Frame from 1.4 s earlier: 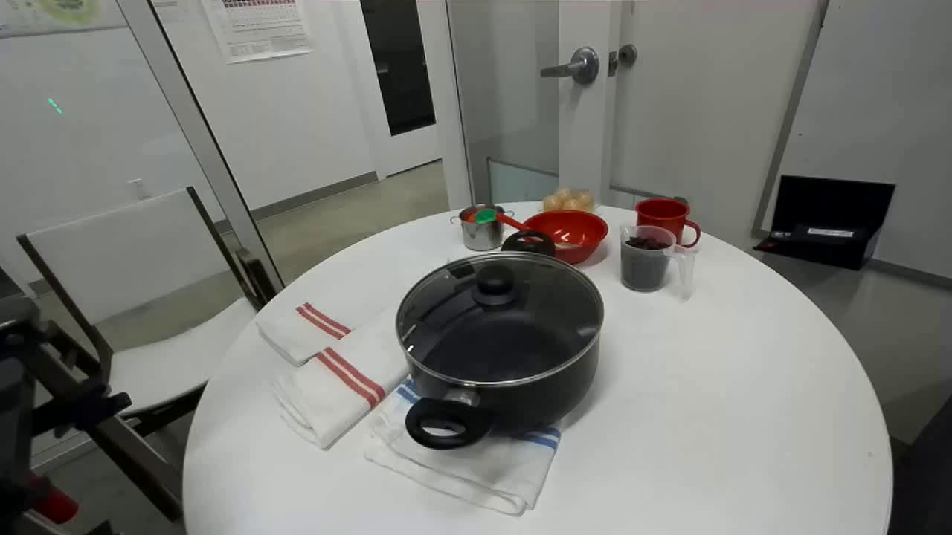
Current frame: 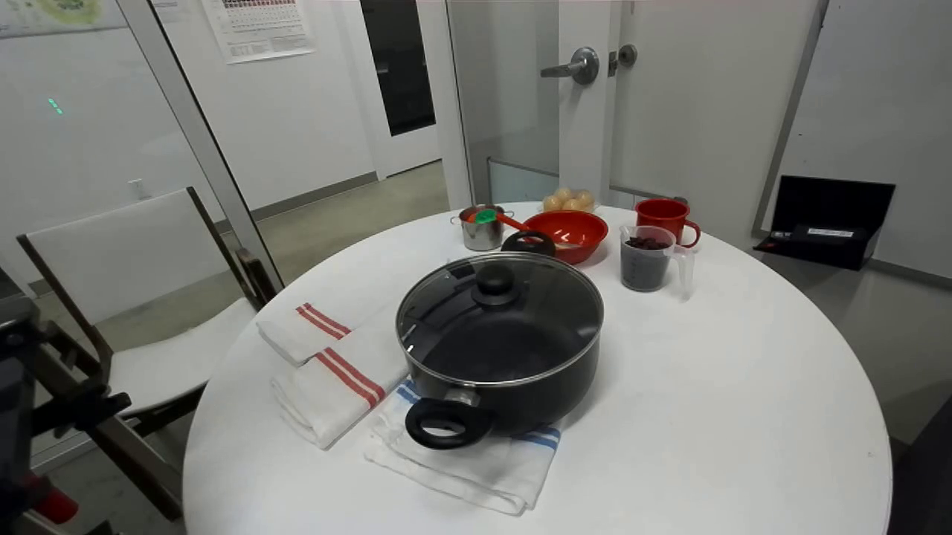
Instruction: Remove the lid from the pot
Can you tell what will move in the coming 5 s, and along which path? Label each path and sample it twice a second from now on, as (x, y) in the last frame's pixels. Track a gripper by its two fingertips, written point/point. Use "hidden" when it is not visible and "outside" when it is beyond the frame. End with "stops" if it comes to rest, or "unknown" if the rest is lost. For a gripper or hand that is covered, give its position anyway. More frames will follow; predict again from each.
glass pot lid with black knob: (500, 315) (500, 315) (500, 315) (500, 315) (500, 315) (500, 315) (500, 315) (500, 315) (501, 315) (501, 313) (490, 279)
gripper: outside (183, 9)/(177, 40) (348, 156)/(303, 149) (436, 224)/(383, 205) (487, 259)/(433, 238) (502, 274)/(448, 250) (509, 294)/(455, 267) (517, 297)/(463, 271) (507, 300)/(476, 284) (506, 298)/(478, 283) (505, 273)/(474, 261)

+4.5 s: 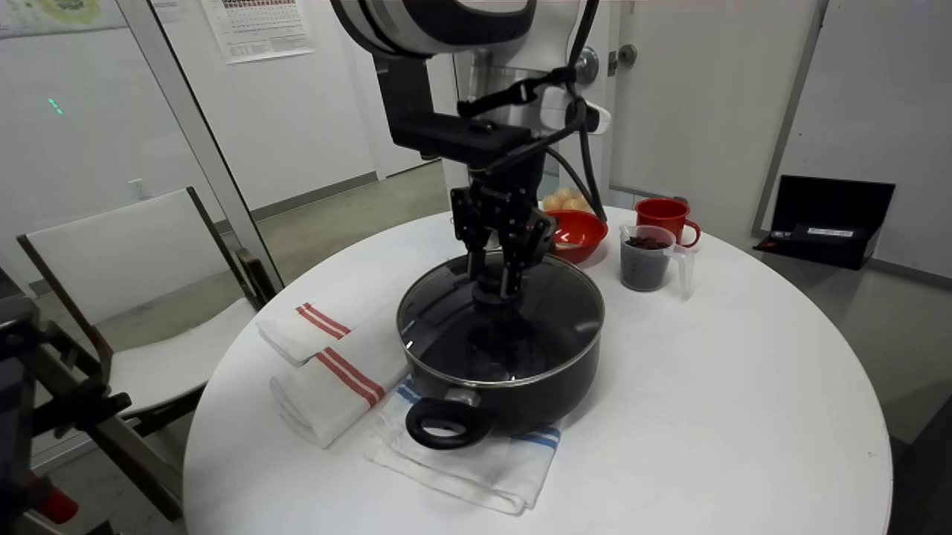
glass pot lid with black knob: (501, 315) (491, 282) (465, 241) (415, 213) (395, 218) (397, 240) (397, 253) (396, 263) (395, 274) (395, 289) (396, 293)
gripper: (507, 298)/(478, 283) (506, 277)/(475, 264) (475, 214)/(442, 209) (420, 189)/(390, 188) (399, 194)/(372, 194) (406, 223)/(381, 222) (409, 236)/(384, 236) (405, 244)/(381, 244) (404, 259)/(380, 258) (404, 275)/(381, 273) (407, 280)/(382, 277)

